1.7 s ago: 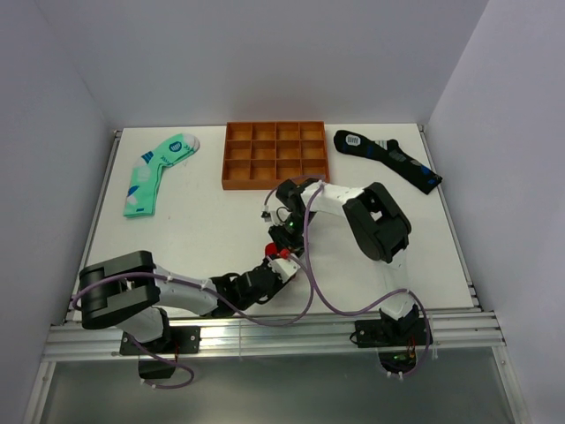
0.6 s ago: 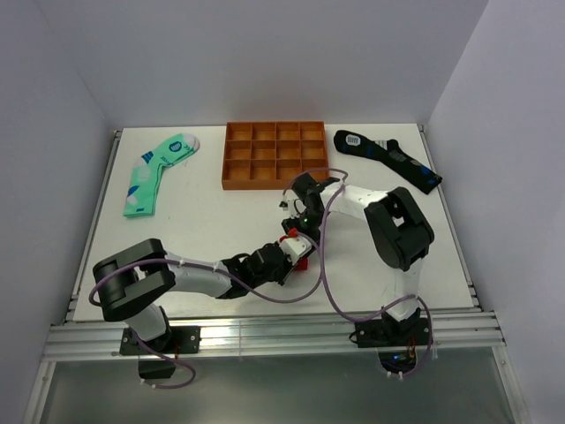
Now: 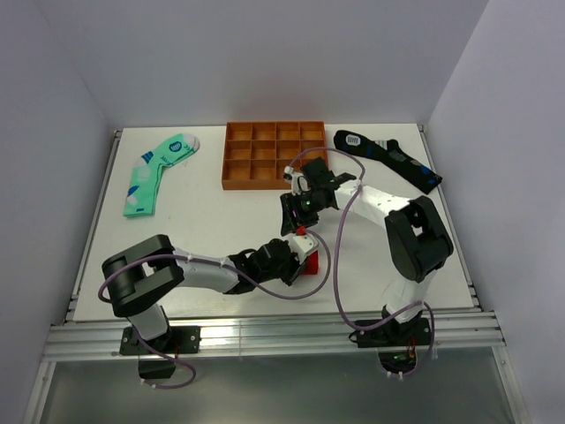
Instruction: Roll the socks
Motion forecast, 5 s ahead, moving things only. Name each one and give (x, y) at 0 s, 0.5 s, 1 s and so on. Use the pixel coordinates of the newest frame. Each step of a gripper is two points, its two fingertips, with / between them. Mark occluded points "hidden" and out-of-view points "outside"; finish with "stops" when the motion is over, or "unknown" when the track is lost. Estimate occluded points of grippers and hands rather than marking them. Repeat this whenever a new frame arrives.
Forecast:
red rolled sock: (304, 259) (305, 259) (302, 266) (296, 275) (287, 282) (278, 286) (276, 287) (274, 287) (273, 287) (271, 286) (266, 283)
robot's left gripper: (302, 266)/(305, 270) (304, 267)/(306, 269) (300, 275)/(302, 277) (294, 284)/(295, 285) (285, 290)/(286, 290) (274, 292)/(275, 292) (272, 293)/(272, 293) (272, 294)/(272, 294) (271, 293)/(272, 293) (270, 292)/(270, 292) (266, 284)/(267, 284)
robot's right gripper: (282, 233)/(292, 231) (301, 226)/(313, 226) (310, 232)/(321, 232) (312, 235)/(323, 235) (293, 261)/(300, 258) (286, 279)/(292, 273) (281, 285)/(287, 279) (277, 288)/(283, 281) (270, 290)/(276, 283) (273, 291)/(279, 285) (269, 285)/(272, 284)

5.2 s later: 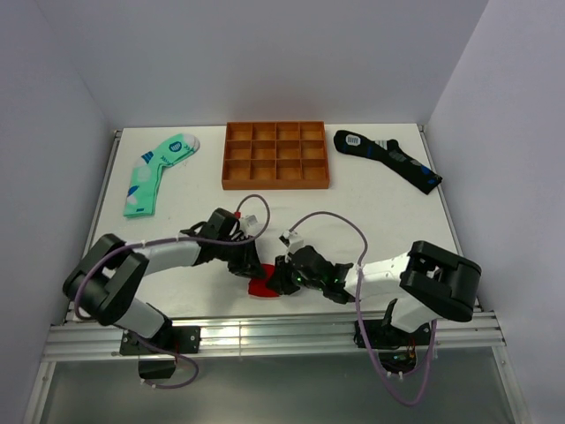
red rolled sock: (264, 281) (262, 280) (262, 278) (273, 275) (283, 275) (287, 276) (287, 276) (287, 276) (287, 276) (288, 276) (292, 277)
robot's left gripper: (263, 277)/(265, 276) (246, 266)/(250, 266) (242, 256)/(246, 256) (248, 258)/(257, 260) (253, 270)/(265, 273) (265, 279)/(277, 288) (277, 276)/(294, 292) (276, 275)/(293, 291) (280, 278)/(296, 294) (283, 281)/(293, 291) (291, 288)/(291, 288)
robot's right gripper: (267, 285)/(270, 283) (265, 284)/(268, 283) (266, 281)/(269, 280) (278, 276)/(281, 275) (287, 275)/(290, 274) (292, 276)/(295, 275) stops

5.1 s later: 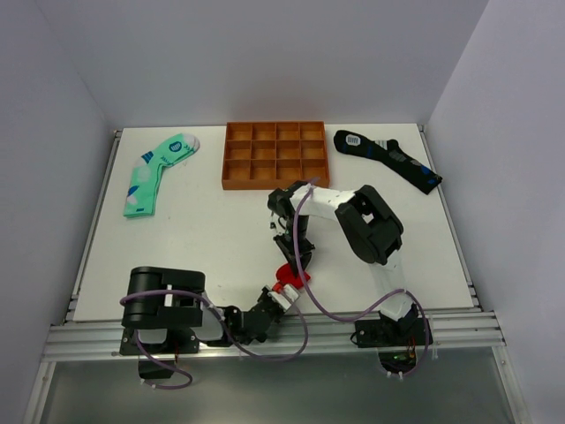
red rolled sock: (292, 277) (299, 280) (310, 286) (316, 288) (319, 289) (319, 289) (318, 291) (316, 294) (314, 297) stops
robot's left gripper: (292, 289)/(292, 289) (297, 291)/(297, 291) (305, 297)/(305, 297) (310, 297)/(310, 297) (315, 296)/(315, 296) (313, 296)/(313, 296) (312, 295)/(312, 295) (311, 300)/(311, 300) (307, 302)/(307, 302) stops
robot's right gripper: (297, 277)/(299, 276) (295, 273)/(304, 270) (290, 248)/(301, 245) (308, 240)/(320, 238) (322, 253)/(334, 253) (319, 268)/(329, 269) (320, 290)/(330, 294) (319, 292)/(329, 299) (318, 294)/(328, 303) (313, 294)/(323, 303) (309, 293)/(319, 301)

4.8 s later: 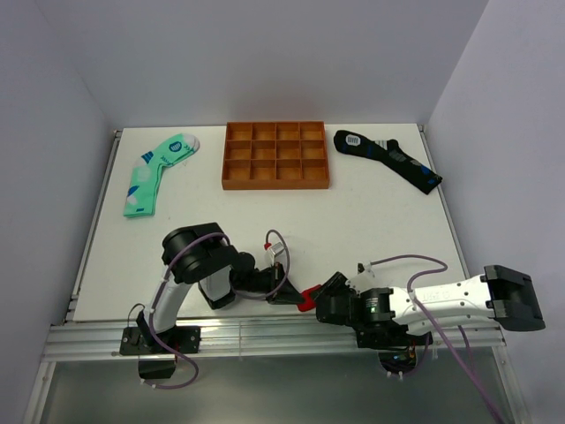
red rolled sock: (312, 298) (311, 297) (311, 297) (315, 301) (315, 254) (312, 188) (309, 147) (310, 158) (311, 164) (311, 169) (315, 171)
robot's left gripper: (304, 303)/(304, 303) (303, 304)/(303, 304) (303, 303)/(303, 303) (291, 307)/(294, 305) (279, 266)/(283, 266) (263, 255)/(266, 255) (259, 251)/(262, 251) (257, 249)/(260, 250) (256, 252)/(259, 252) stops
robot's right gripper: (311, 294)/(321, 302) (307, 291)/(317, 299) (311, 294)/(312, 294) (318, 298)/(320, 300) (317, 272)/(320, 274) (319, 151)/(323, 153) (309, 144)/(312, 146) (312, 152)/(314, 155) (310, 163)/(313, 166) (313, 169)/(316, 172) (320, 168)/(322, 171)

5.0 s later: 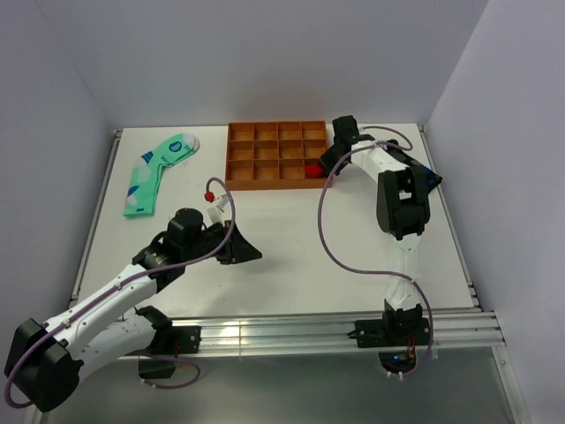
robot's left gripper: (258, 254)/(261, 254) (259, 255)/(261, 255) (258, 255)/(261, 255) (258, 256)/(261, 256) (258, 255)/(260, 255) (258, 255)/(260, 255) (258, 255)/(261, 255) (258, 254)/(261, 254) (258, 254)/(260, 253) (256, 244)/(258, 244) (244, 225)/(247, 225)
robot's right gripper: (320, 168)/(322, 171) (319, 171)/(321, 173) (318, 172)/(321, 175) (318, 173)/(321, 175) (317, 173)/(320, 176) (316, 173)/(320, 176) (316, 173)/(322, 179) (315, 172)/(324, 181) (314, 167)/(325, 177) (320, 156)/(333, 167) (345, 160)/(371, 176)

